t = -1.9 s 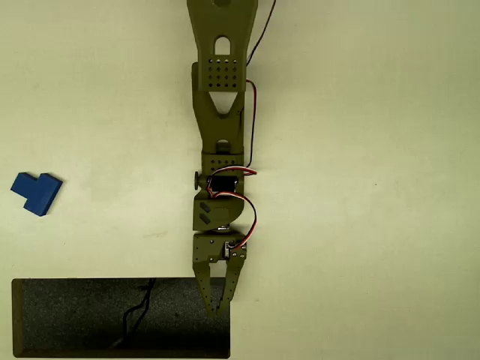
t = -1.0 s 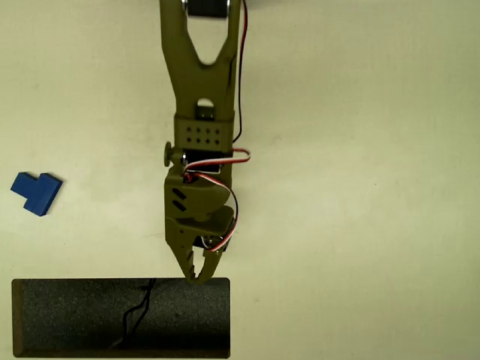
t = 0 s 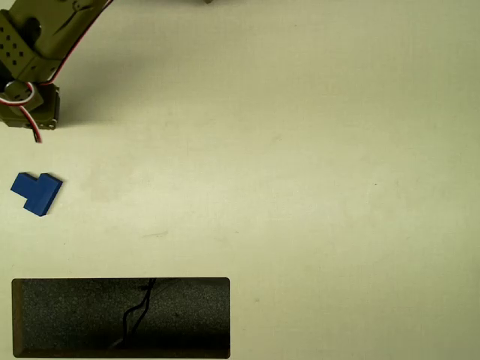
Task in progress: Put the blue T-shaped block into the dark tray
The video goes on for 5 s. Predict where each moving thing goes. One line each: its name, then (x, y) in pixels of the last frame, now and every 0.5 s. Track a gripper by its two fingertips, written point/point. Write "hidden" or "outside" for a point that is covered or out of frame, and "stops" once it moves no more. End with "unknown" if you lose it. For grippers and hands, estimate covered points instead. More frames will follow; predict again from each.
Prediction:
blue T-shaped block: (37, 193) (49, 205) (61, 218) (97, 252) (124, 275) (144, 281) hidden hidden hidden hidden hidden
robot gripper: (41, 119)/(47, 119) (43, 162)/(49, 162) (45, 205)/(52, 205) (81, 240)/(88, 240) (106, 263)/(113, 263) (126, 281)/(133, 282) (142, 301)/(149, 301) (182, 316)/(188, 316) (203, 317)/(209, 317) stops

